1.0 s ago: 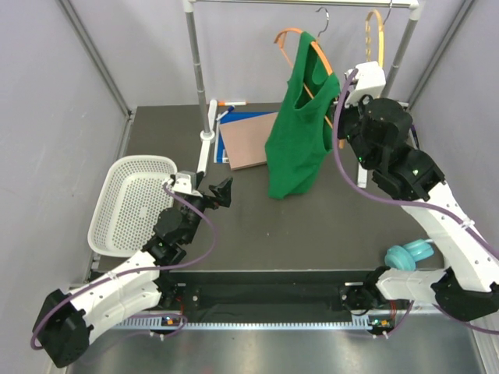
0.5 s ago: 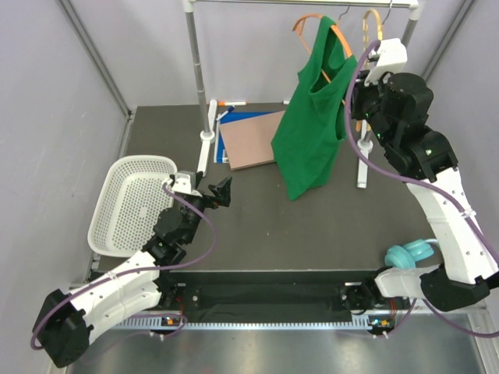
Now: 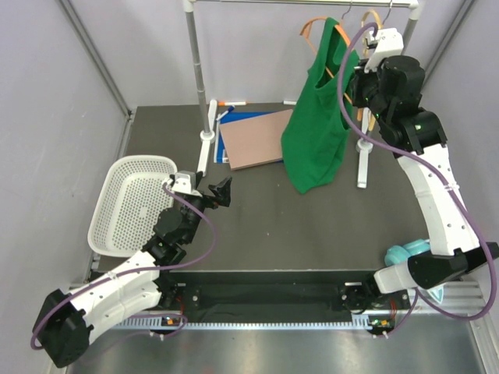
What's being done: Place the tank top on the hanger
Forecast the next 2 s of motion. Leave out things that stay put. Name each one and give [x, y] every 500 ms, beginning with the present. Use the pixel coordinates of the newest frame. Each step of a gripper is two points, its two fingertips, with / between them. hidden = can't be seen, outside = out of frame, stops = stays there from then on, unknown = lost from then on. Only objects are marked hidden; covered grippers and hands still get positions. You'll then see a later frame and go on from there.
robot's right gripper: [354, 82]/[356, 82] [339, 84]/[369, 81] [337, 115]/[371, 108] [314, 184]/[341, 176] [329, 192]/[357, 189]

